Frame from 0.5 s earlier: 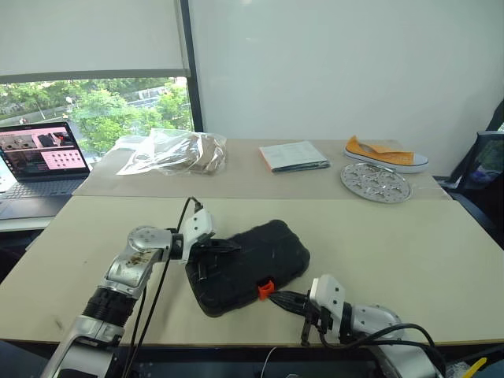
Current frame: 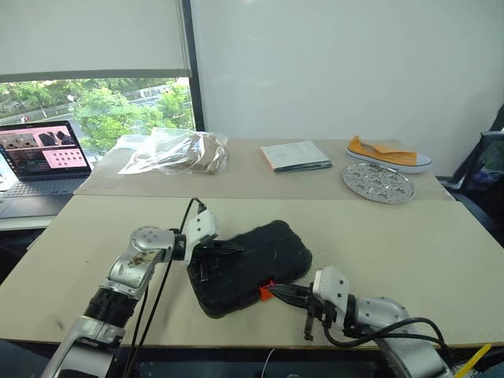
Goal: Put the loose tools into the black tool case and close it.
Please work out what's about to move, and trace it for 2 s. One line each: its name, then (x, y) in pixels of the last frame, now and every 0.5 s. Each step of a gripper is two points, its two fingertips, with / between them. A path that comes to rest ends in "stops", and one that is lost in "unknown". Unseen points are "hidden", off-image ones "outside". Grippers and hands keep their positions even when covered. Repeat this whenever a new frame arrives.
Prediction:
right gripper: (266, 288)/(267, 286) (268, 301)/(269, 298) (265, 299)/(266, 296) (264, 297)/(265, 295) (260, 297)/(261, 295)

